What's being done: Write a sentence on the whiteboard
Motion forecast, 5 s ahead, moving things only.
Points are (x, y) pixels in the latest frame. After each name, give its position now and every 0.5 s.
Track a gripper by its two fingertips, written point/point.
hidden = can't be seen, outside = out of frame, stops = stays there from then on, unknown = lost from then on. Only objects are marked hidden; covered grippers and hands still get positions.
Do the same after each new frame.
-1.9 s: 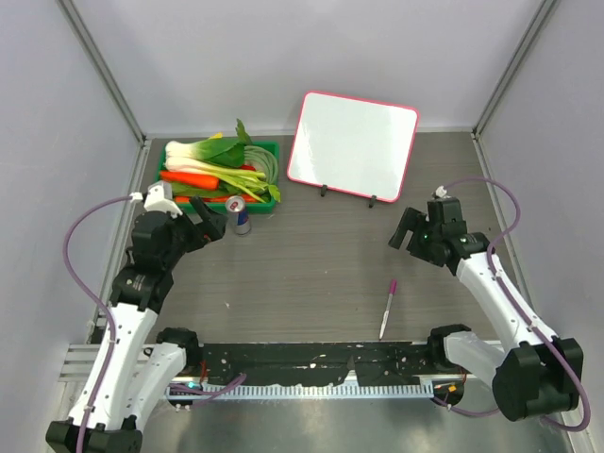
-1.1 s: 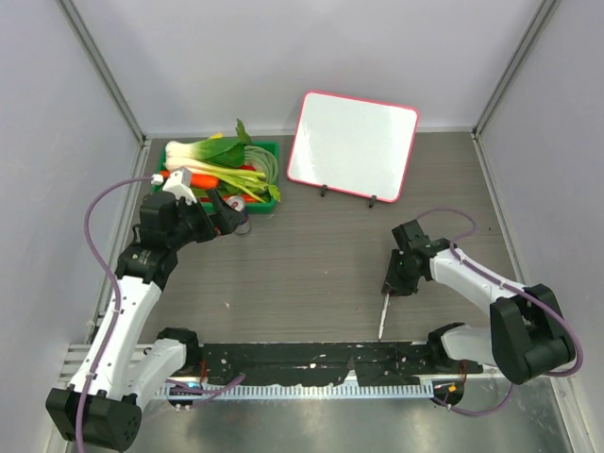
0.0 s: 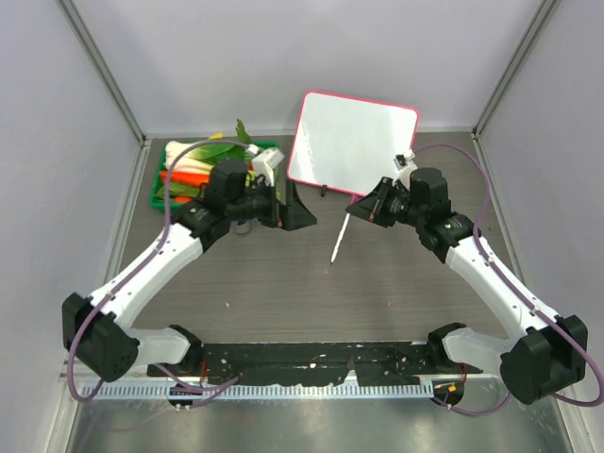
white marker with magenta cap: (343, 229) (340, 221) (339, 218) (333, 213) (312, 199) (301, 194) (297, 197) (293, 197) (290, 196) (288, 197) (286, 202)
pink-framed whiteboard: (353, 146) (353, 146) (353, 146) (353, 146) (353, 146) (353, 146) (353, 146) (353, 146) (353, 146) (354, 155) (355, 178)
robot's left gripper: (295, 215)/(317, 220) (328, 230)/(343, 235) (340, 234)/(341, 235) (334, 232)/(335, 232) (309, 211)/(310, 212) (302, 213)/(303, 214) (298, 215)/(299, 215) (294, 213)/(295, 214) (291, 211)/(292, 212) (291, 213)/(292, 213) (289, 219)/(291, 220)
robot's right gripper: (349, 210)/(350, 211) (346, 202)/(347, 203) (347, 197)/(348, 198) (345, 193)/(365, 200) (355, 209)/(382, 218) (361, 226)/(389, 230) (362, 226)/(386, 230) (365, 210)/(380, 214) (370, 205)/(374, 206) (371, 211)/(376, 212) (376, 242)/(381, 243)

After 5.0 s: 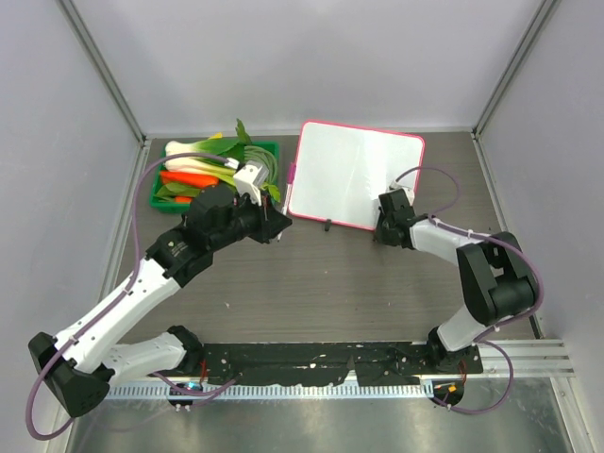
white marker with magenta cap: (286, 202) (284, 208) (280, 212) (279, 213) (278, 216) (287, 221) (302, 232) (307, 231) (312, 229) (310, 222) (308, 220)
pink-framed whiteboard: (356, 176) (346, 205) (330, 225) (327, 229) stops
robot's left gripper: (289, 219)/(290, 219) (289, 224)/(290, 225) (285, 229)/(286, 230) (284, 229)/(285, 230) (281, 233)/(282, 234) (285, 235)/(286, 235) (303, 250)/(303, 251) (304, 248)/(308, 252) (300, 246)/(309, 255) (304, 251)/(305, 251) (300, 250)/(301, 250)
robot's right gripper: (376, 238)/(381, 239) (368, 269)/(373, 270) (360, 291)/(365, 291) (354, 296)/(368, 297) (338, 278)/(367, 277) (314, 245)/(341, 238) (295, 224)/(304, 215) (296, 225)/(297, 223) (303, 216)/(305, 214) (305, 221)/(313, 214) (311, 229)/(323, 217)

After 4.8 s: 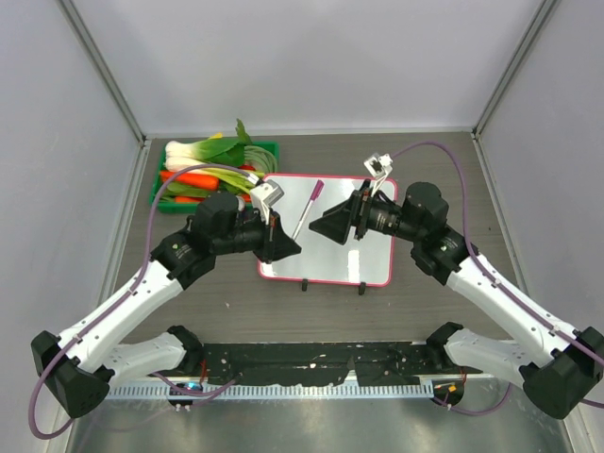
white marker with magenta cap: (305, 216) (312, 224) (317, 229) (319, 231) (323, 229) (334, 224) (349, 223) (359, 225) (362, 225) stops
robot's left gripper: (300, 247)/(300, 248) (304, 255)/(305, 256) (309, 261)/(309, 261) (310, 263)/(310, 264) (308, 259)/(312, 265) (287, 237)/(302, 248) (273, 259)/(292, 261) (284, 283)/(304, 286) (290, 289)/(311, 292) (304, 286)/(311, 287) (309, 298)/(311, 298)
robot's right gripper: (310, 224)/(323, 214) (307, 234)/(315, 225) (306, 238)/(307, 233) (305, 241)/(305, 239) (306, 241)/(306, 240) (321, 229)/(323, 228) (338, 231)/(341, 230) (347, 228)/(350, 228) (352, 228)/(355, 229) stops

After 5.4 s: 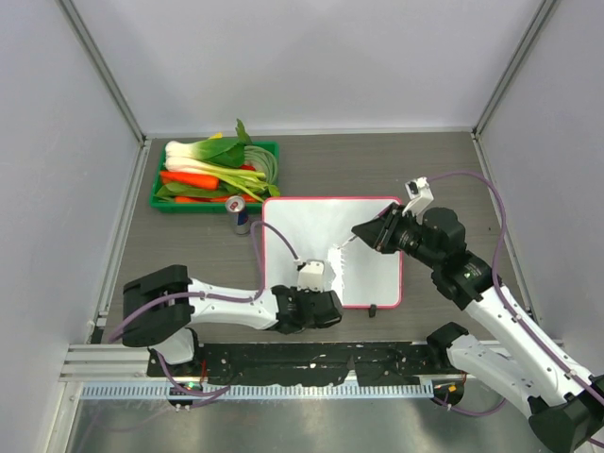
pink-framed whiteboard: (332, 252) (335, 256) (335, 256) (335, 256) (335, 256) (339, 258) (343, 258) (346, 257) (350, 257) stops
robot's left gripper: (314, 314)/(316, 314) (313, 327)/(338, 333) (285, 279)/(316, 283) (244, 253)/(267, 244) (267, 261)/(279, 254) (285, 261)/(290, 259) (296, 263)/(296, 263) (297, 262)/(297, 263) (306, 261)/(306, 262) (301, 269)/(305, 272) (280, 252)/(296, 260)

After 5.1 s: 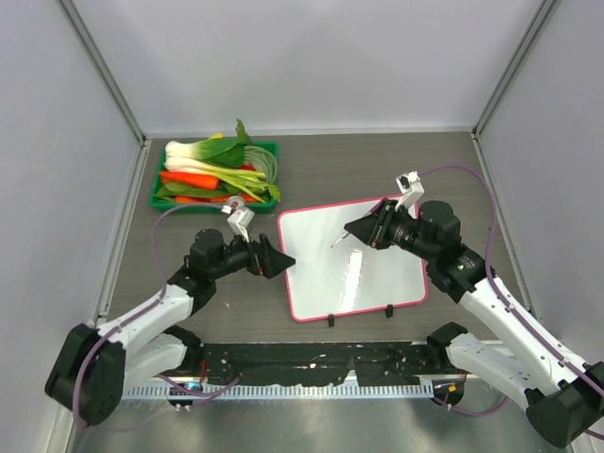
white marker with magenta cap: (359, 223) (361, 225) (366, 232) (359, 233) (356, 234) (356, 232) (356, 231) (356, 229) (354, 224) (350, 222) (343, 223)
robot's left gripper: (276, 251)/(294, 259) (255, 251)/(278, 251) (261, 256)/(284, 255) (262, 257)/(283, 256) (263, 257)/(285, 259) (261, 259)/(284, 261) (269, 254)/(291, 255) (290, 244)/(302, 248) (298, 247)/(303, 250) (304, 255)/(305, 256) (302, 256)/(304, 256)
robot's right gripper: (347, 226)/(350, 226) (348, 225)/(351, 225) (353, 237)/(355, 237) (347, 235)/(349, 234) (343, 236)/(345, 235) (344, 235)/(346, 234) (343, 234)/(345, 233) (344, 231)/(347, 229) (342, 228)/(345, 226) (338, 226)/(341, 225) (331, 226)/(334, 225)

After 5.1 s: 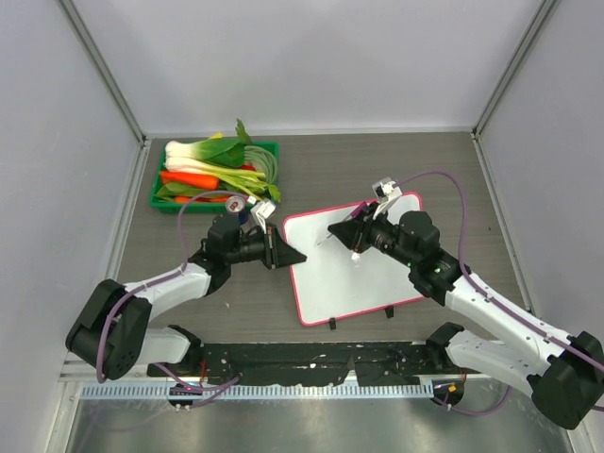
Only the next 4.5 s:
white marker with magenta cap: (342, 224) (344, 220) (341, 226) (339, 228) (332, 228) (329, 226) (329, 227) (331, 231) (333, 228) (334, 225)
robot's right gripper: (330, 227)/(333, 225) (332, 221)/(335, 220) (328, 227)/(332, 225) (327, 230)/(331, 228) (321, 230)/(325, 228) (317, 227)/(321, 225) (318, 227)/(322, 226) (323, 236)/(326, 234) (321, 226)/(325, 225) (323, 225)/(327, 223)

